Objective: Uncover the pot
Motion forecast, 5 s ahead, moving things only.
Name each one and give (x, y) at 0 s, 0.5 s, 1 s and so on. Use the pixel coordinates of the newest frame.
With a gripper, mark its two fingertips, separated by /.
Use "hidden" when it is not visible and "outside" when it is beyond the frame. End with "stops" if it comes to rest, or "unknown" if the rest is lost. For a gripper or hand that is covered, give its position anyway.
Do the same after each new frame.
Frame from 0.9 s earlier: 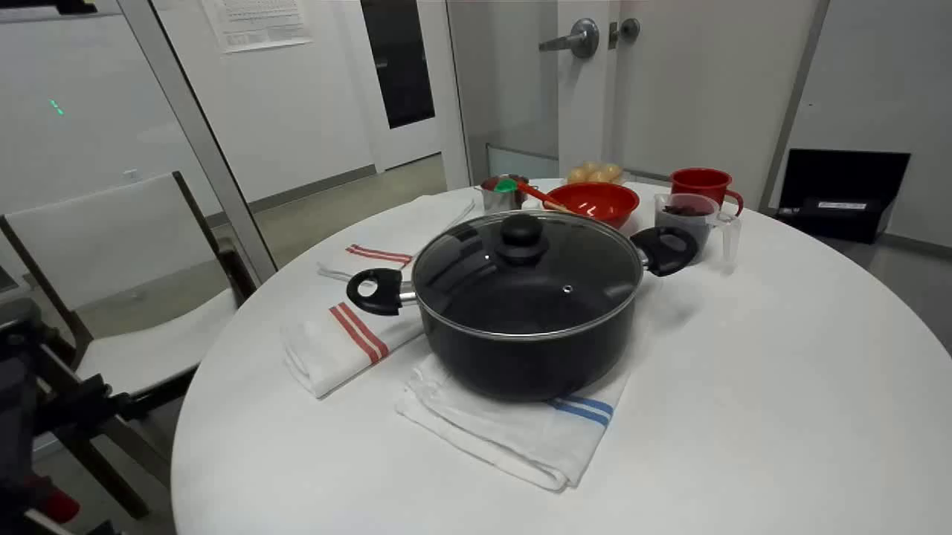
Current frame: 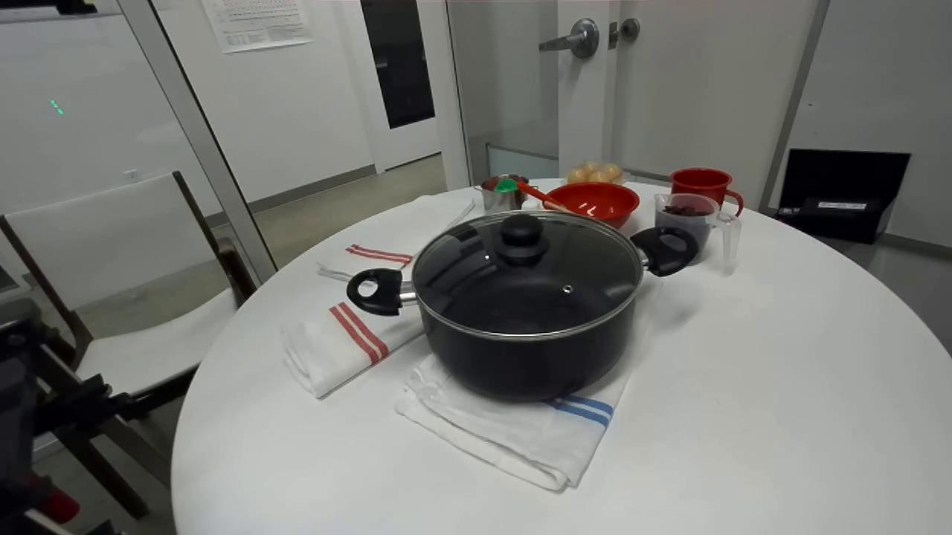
gripper: outside outside outside (451, 23)/(428, 8) (485, 102)/(475, 76) (491, 169)/(492, 136) (495, 204)/(500, 171) (505, 228)/(512, 195) (510, 246)/(518, 214) (515, 258)/(523, 228) (524, 246)/(528, 229)

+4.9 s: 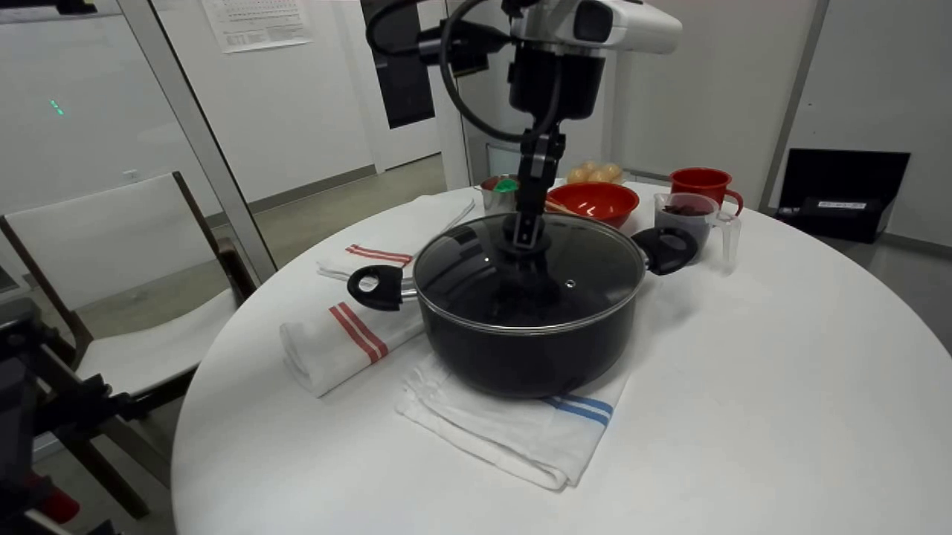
glass pot lid with black knob: (530, 269) (530, 269) (530, 250) (521, 207) (478, 176) (429, 166) (381, 175) (358, 198) (377, 220) (399, 243) (415, 260)
gripper: (524, 246)/(528, 229) (524, 246)/(528, 228) (527, 226)/(531, 209) (517, 180)/(520, 165) (475, 149)/(474, 139) (430, 139)/(425, 135) (387, 150)/(378, 148) (365, 174)/(350, 171) (378, 209)/(360, 205) (405, 236)/(386, 232) (422, 241)/(402, 239)

